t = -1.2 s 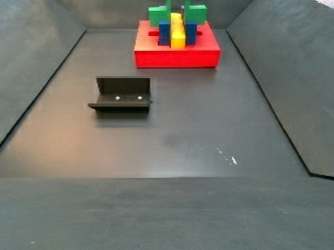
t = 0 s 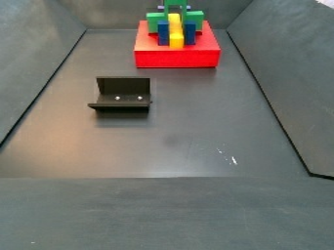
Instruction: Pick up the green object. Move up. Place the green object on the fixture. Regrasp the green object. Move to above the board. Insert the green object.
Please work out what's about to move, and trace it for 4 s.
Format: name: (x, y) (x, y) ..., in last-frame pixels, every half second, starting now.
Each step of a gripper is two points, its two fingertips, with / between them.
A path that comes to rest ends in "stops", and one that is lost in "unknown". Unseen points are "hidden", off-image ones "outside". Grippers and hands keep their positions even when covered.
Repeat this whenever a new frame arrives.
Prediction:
green arch-shaped block: (175, 15) (175, 15) (175, 17) (175, 18) (176, 18) (174, 18) (175, 19) (175, 27) (175, 32)
gripper: (167, 3)/(180, 3) (168, 5)/(180, 4) (166, 6)/(178, 6) (166, 7)/(179, 6) (168, 6)/(181, 6) (166, 7)/(179, 7) (166, 9)/(179, 8) (167, 18)/(180, 17) (167, 23)/(179, 23)

